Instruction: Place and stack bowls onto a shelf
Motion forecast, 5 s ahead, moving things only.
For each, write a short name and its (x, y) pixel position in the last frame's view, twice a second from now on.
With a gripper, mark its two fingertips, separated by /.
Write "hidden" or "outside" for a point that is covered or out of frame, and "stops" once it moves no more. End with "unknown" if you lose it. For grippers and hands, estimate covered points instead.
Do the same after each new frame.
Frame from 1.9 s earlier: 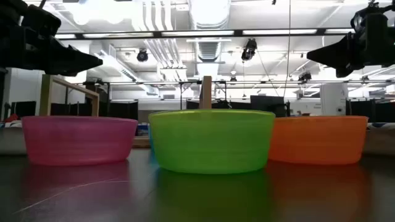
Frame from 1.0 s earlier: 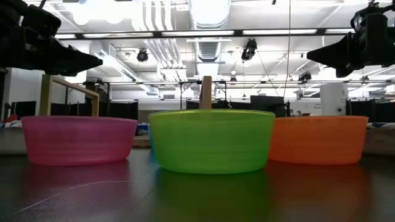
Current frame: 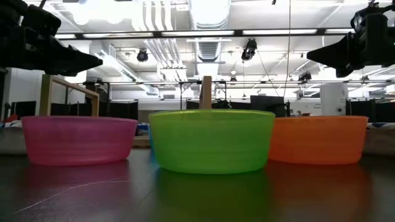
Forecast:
left gripper: (102, 62)/(101, 61) (102, 62)/(101, 61) (102, 62)/(101, 61) (102, 62)/(101, 61) (93, 27)/(90, 26) (85, 0)/(83, 0) outside (136, 7)/(131, 0) (134, 15)/(130, 3) (133, 18)/(129, 5) (132, 19)/(128, 7)
right gripper: (307, 56)/(308, 54) (307, 56)/(308, 54) (307, 57)/(307, 54) (311, 43)/(315, 36) (309, 31)/(312, 25) (300, 16)/(301, 12) (274, 21)/(274, 17) (230, 24)/(229, 19) (199, 45)/(196, 41) (186, 86)/(183, 83) (181, 107)/(176, 104)

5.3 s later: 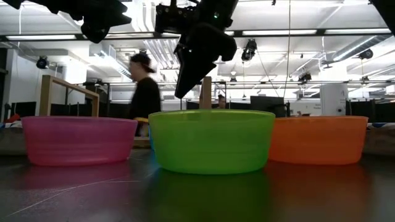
blue plastic bowl: (183, 139) (183, 139) (177, 130) (158, 97) (169, 110) (172, 121) hidden hidden hidden hidden hidden
left gripper: (131, 20)/(127, 8) (131, 20)/(127, 8) (131, 18)/(127, 6) (130, 6)/(126, 0) (131, 1)/(126, 0) (131, 1)/(126, 0) (131, 1)/(126, 0) (133, 6)/(128, 1) (135, 18)/(133, 4) (154, 17)/(154, 3) (129, 50)/(135, 40)
right gripper: (180, 99)/(175, 95) (171, 131)/(166, 129) (168, 133)/(165, 132) (153, 102)/(150, 100) (159, 112)/(156, 111) (163, 123)/(160, 121) (166, 123)/(161, 121) (175, 101)/(168, 97) (190, 45)/(186, 39) (233, 39)/(230, 33) (255, 35)/(253, 30)

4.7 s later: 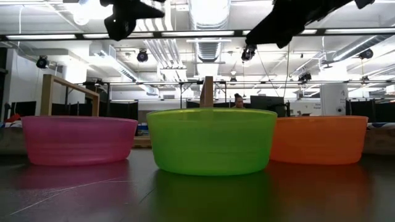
patterned paper bowl: (36, 138) (36, 138) (36, 138) (36, 138) (38, 136) (43, 134) (62, 128) (111, 89) (121, 97) (119, 121) (123, 130)
left gripper: (164, 15)/(165, 0) (106, 73)/(114, 67) (95, 107)/(106, 103) (88, 130)/(103, 127) (88, 136)/(101, 134) (90, 139)/(94, 138) (94, 136)/(98, 135) (124, 90)/(127, 89) (133, 104)/(136, 103) (130, 125)/(134, 124) (127, 130)/(133, 129)
right gripper: (248, 45)/(246, 39) (260, 28)/(259, 24) (260, 31)/(259, 27) (260, 34)/(259, 29) stops

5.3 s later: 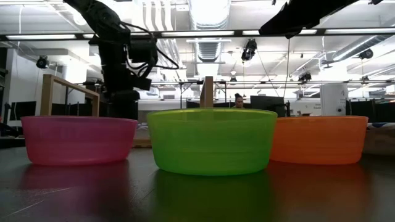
pink plastic bowl: (80, 141) (80, 141) (80, 141) (80, 141) (80, 141) (80, 141) (80, 141) (104, 128) (135, 112) (162, 101) (172, 107)
left gripper: (125, 133)/(133, 131) (114, 126)/(123, 125) (139, 85)/(144, 83) (160, 62)/(165, 58) (149, 74)/(155, 71) (121, 103)/(129, 99) (92, 132)/(104, 128) (106, 127)/(115, 123) (130, 112)/(136, 109) (151, 102)/(154, 100) (161, 109)/(164, 107)
right gripper: (260, 35)/(259, 31) (260, 35)/(259, 31) (260, 39)/(259, 34) (265, 51)/(262, 46) (274, 67)/(270, 63) (283, 78)/(278, 74) (291, 88)/(287, 85) (288, 86)/(284, 83) (282, 81)/(279, 78) (277, 75)/(274, 72) (272, 69)/(268, 65)

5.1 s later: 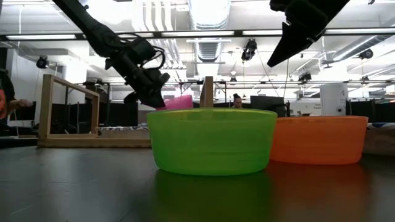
pink plastic bowl: (173, 108) (175, 114) hidden hidden (168, 117) hidden hidden hidden hidden hidden hidden
left gripper: (163, 110)/(166, 109) (163, 116)/(167, 114) (164, 116)/(171, 112) (167, 111)/(173, 108) (165, 114)/(169, 111) (166, 115)/(171, 112) (170, 113)/(175, 110) (173, 98)/(177, 95) (173, 59)/(178, 54) (203, 53)/(207, 45) (232, 116)/(241, 110)
right gripper: (271, 67)/(267, 64) (272, 70)/(268, 66) (272, 70)/(268, 66) (272, 70)/(268, 66) (272, 70)/(268, 66) (272, 69)/(268, 66) (271, 68)/(267, 65) (271, 68)/(267, 65) (273, 72)/(269, 68) (267, 76)/(262, 72) (272, 58)/(269, 54)

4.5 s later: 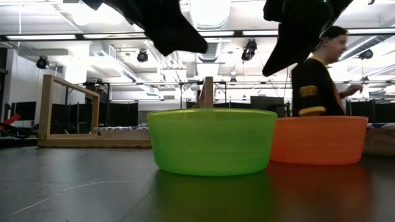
patterned paper bowl: hidden hidden (264, 132) (256, 118) (217, 79) (159, 63) (130, 86) (122, 113) (122, 127) (122, 132) (122, 132)
left gripper: (203, 53)/(207, 45) (232, 116)/(241, 110) (230, 138)/(235, 135) (228, 116)/(232, 113) (190, 64)/(194, 61) (137, 48)/(141, 45) (119, 77)/(123, 75) (120, 108)/(124, 107) (118, 123)/(124, 122) (133, 107)/(139, 103) (154, 78)/(159, 71)
right gripper: (267, 76)/(262, 72) (272, 58)/(269, 54) (275, 59)/(272, 55) (273, 58)/(270, 54) (270, 56)/(269, 49) (269, 54)/(268, 45) (268, 52)/(267, 43) stops

